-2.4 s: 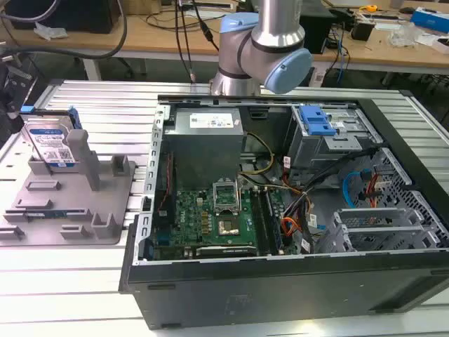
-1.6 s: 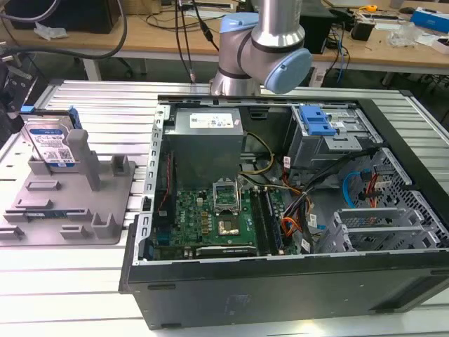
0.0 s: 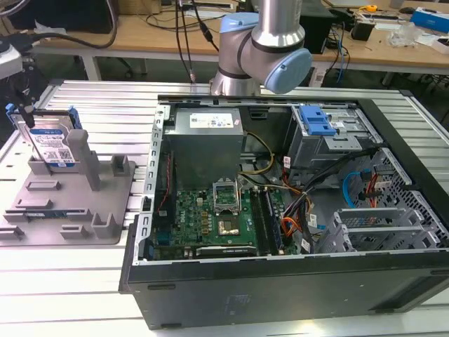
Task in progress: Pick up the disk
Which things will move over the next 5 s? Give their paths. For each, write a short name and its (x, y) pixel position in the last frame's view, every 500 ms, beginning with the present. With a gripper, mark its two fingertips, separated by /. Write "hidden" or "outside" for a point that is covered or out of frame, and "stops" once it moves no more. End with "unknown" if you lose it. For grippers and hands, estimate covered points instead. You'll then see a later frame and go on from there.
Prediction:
black two-finger gripper: (32, 126)/(0, 133) (32, 126)/(0, 135) (32, 126)/(0, 138) (31, 125)/(0, 140) (30, 125)/(0, 141) (29, 125)/(1, 143) (28, 124)/(1, 144) (27, 125)/(4, 145) (26, 125)/(7, 145) stops

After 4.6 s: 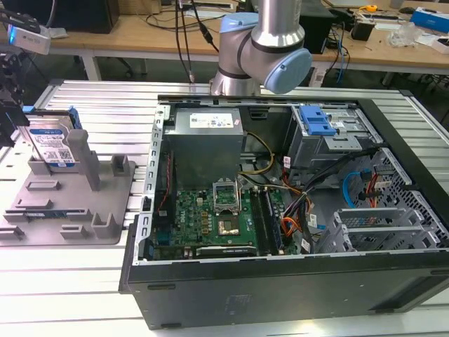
black two-finger gripper: (25, 126)/(9, 146) (25, 122)/(10, 143) (25, 118)/(10, 138) (25, 111)/(11, 131) (25, 105)/(11, 124) (25, 99)/(12, 117) (25, 98)/(12, 115) (26, 99)/(13, 117) (28, 102)/(16, 120) (29, 105)/(18, 122) (31, 107)/(20, 125)

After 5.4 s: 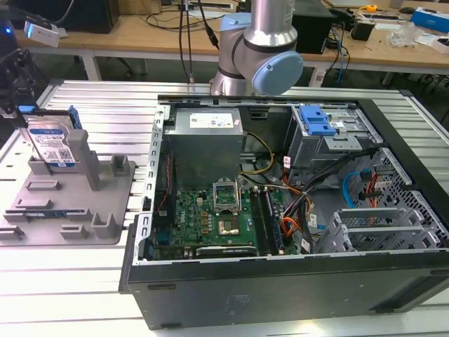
hard disk in blue caddy: (51, 140) (51, 140) (51, 140) (51, 140) (51, 140) (51, 140) (51, 140) (49, 138) (46, 131) (40, 119) (35, 107)
black two-finger gripper: (32, 110)/(21, 127) (34, 112)/(23, 129) (35, 114)/(24, 131) (35, 117)/(25, 133) (34, 119)/(26, 133) (33, 122)/(27, 133) (32, 125)/(28, 133) (30, 123)/(27, 130) (25, 114)/(22, 121) (16, 100)/(14, 107) (9, 86)/(7, 93)

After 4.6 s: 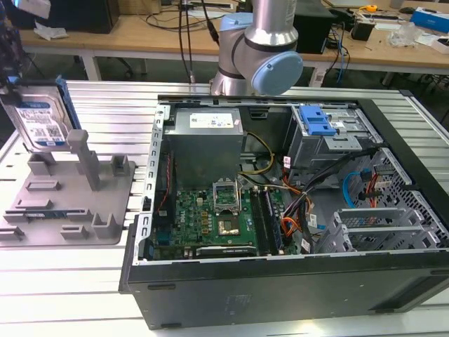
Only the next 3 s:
hard disk in blue caddy: (39, 117) (34, 104) (28, 92) (22, 78) (17, 65) (11, 52) (8, 44)
black two-finger gripper: (15, 98)/(12, 105) (8, 84)/(5, 91) (4, 69)/(1, 76) (3, 53)/(1, 60) (2, 38)/(1, 44) (1, 22)/(0, 28) (0, 13)/(0, 19)

